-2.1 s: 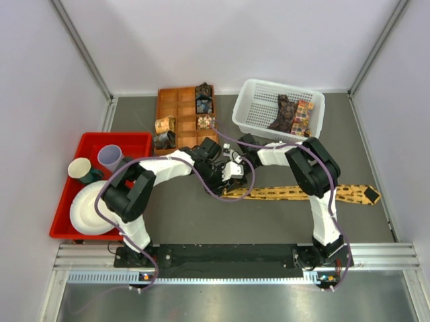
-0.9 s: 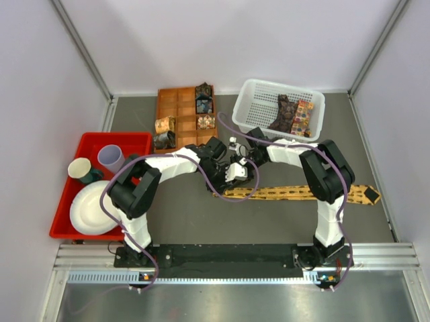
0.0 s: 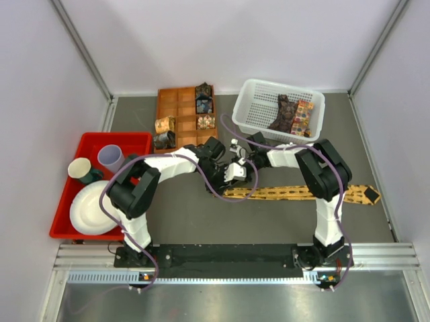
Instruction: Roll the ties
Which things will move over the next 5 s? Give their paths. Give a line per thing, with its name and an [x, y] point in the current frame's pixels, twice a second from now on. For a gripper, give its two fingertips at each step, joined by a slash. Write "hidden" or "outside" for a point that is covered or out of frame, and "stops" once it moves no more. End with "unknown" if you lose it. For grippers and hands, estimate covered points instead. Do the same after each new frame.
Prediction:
robot's left gripper: [222, 190]/[222, 196] [210, 183]/[212, 200] [218, 183]/[219, 201] [224, 189]/[224, 195] [223, 190]/[223, 194] [223, 190]/[223, 195] [217, 172]/[221, 193] [219, 178]/[222, 197] [219, 183]/[220, 198] [225, 186]/[225, 193] [229, 188]/[229, 194]

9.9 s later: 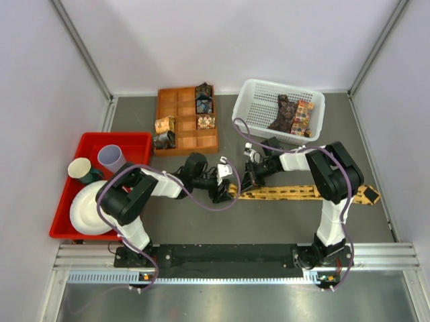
robot's left gripper: [232, 185]/[234, 198] [234, 187]/[234, 198] [237, 188]/[238, 195] [238, 189]/[238, 195] [239, 190]/[239, 196] [238, 190]/[239, 196] [238, 190]/[239, 197] [239, 189]/[239, 197] [240, 183]/[242, 199] [247, 188]/[247, 195] [247, 189]/[247, 195]
robot's right gripper: [239, 192]/[239, 192] [240, 191]/[240, 191] [240, 192]/[240, 192] [240, 192]/[240, 192] [240, 192]/[241, 192] [248, 189]/[252, 191] [243, 187]/[246, 190] [243, 190]/[243, 190] [247, 192]/[247, 192] [248, 191]/[248, 191] [250, 188]/[254, 190]

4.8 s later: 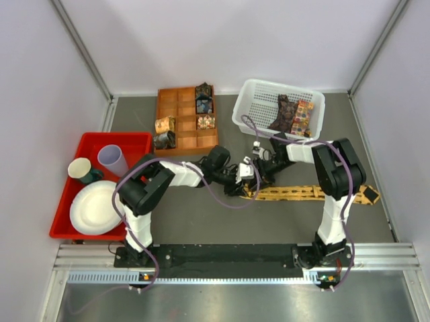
robot's left gripper: [247, 188]/[247, 195] [248, 189]/[247, 196] [248, 189]/[248, 196] [249, 184]/[249, 200] [254, 185]/[254, 199] [257, 189]/[257, 196] [256, 188]/[256, 195] [256, 188]/[256, 195] [258, 182]/[259, 198] [265, 186]/[266, 198] [263, 187]/[263, 194]
robot's right gripper: [248, 190]/[250, 191] [249, 185]/[253, 187] [249, 188]/[251, 190] [253, 192]/[253, 192] [257, 194]/[257, 194] [259, 192]/[260, 192] [260, 184]/[265, 186] [259, 188]/[260, 188] [264, 191]/[264, 191] [268, 192]/[268, 192] [267, 190]/[270, 190]

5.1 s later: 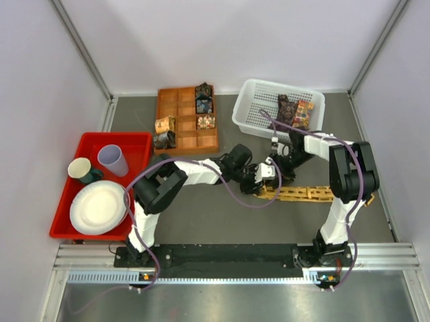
yellow patterned tie: [316, 194] [313, 193] [313, 193] [314, 193] [315, 193] [316, 193] [314, 191] [312, 189] [310, 187] stops
robot's left gripper: [259, 186]/[260, 193] [257, 187]/[257, 193] [256, 187]/[257, 194] [254, 183]/[255, 200] [262, 183]/[262, 200] [269, 188]/[268, 198] [262, 188]/[262, 196] [256, 187]/[257, 194] [256, 187]/[257, 195] [256, 186]/[258, 197] [245, 178]/[249, 197]
robot's right gripper: [266, 186]/[273, 188] [260, 184]/[264, 186] [262, 190]/[262, 190] [266, 194]/[266, 194] [269, 195]/[269, 195] [269, 195]/[269, 195] [267, 190]/[272, 192] [260, 183]/[265, 185] [258, 188]/[258, 188] stops

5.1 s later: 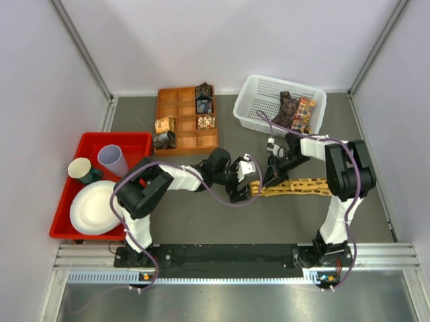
yellow patterned tie: [306, 187] [308, 187] [308, 188] [304, 189] [302, 189] [302, 189] [302, 189] [304, 189] [306, 189] [296, 189] [294, 189]
robot's left gripper: [246, 179]/[250, 198] [259, 179]/[261, 198] [268, 184]/[269, 192] [256, 184]/[258, 192] [256, 184]/[257, 192] [256, 182]/[258, 194] [253, 182]/[257, 201] [263, 180]/[265, 199] [268, 184]/[269, 192] [258, 184]/[259, 192] [258, 185]/[259, 193]
robot's right gripper: [262, 187]/[262, 187] [268, 188]/[268, 188] [269, 188]/[269, 188] [269, 179]/[274, 181] [259, 182]/[263, 184] [260, 187]/[260, 187] [266, 189]/[266, 189] [270, 189]/[270, 189] [270, 188]/[270, 188] [270, 183]/[273, 184] [263, 182]/[269, 184]

